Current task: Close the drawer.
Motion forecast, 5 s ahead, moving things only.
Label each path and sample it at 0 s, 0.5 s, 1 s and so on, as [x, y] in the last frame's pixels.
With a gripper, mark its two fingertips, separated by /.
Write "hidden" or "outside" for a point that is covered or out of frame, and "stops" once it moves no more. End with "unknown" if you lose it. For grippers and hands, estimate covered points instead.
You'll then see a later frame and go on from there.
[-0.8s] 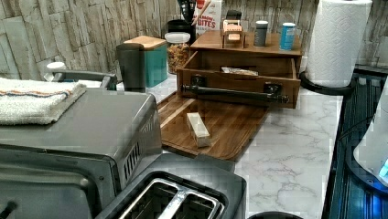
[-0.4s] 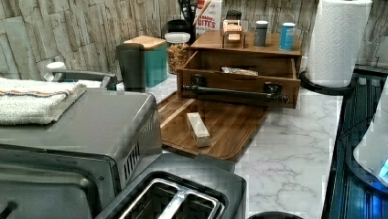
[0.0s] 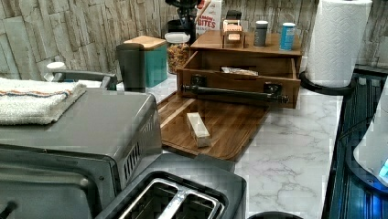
wooden drawer with metal handle: [240, 77] [240, 77] [240, 77] [240, 77] [240, 77] [240, 77] [240, 77] [241, 76] [242, 70] [244, 64] [245, 61]
black robot gripper: [189, 33]/[191, 33] [188, 54]/[190, 53] [186, 67]/[188, 65] [197, 88]/[198, 85] [203, 110]/[204, 107] [216, 114]/[216, 111] [229, 118]/[229, 115] [230, 110]/[231, 107] [231, 97]/[231, 95] [232, 87]/[232, 84] [232, 82]/[232, 79]

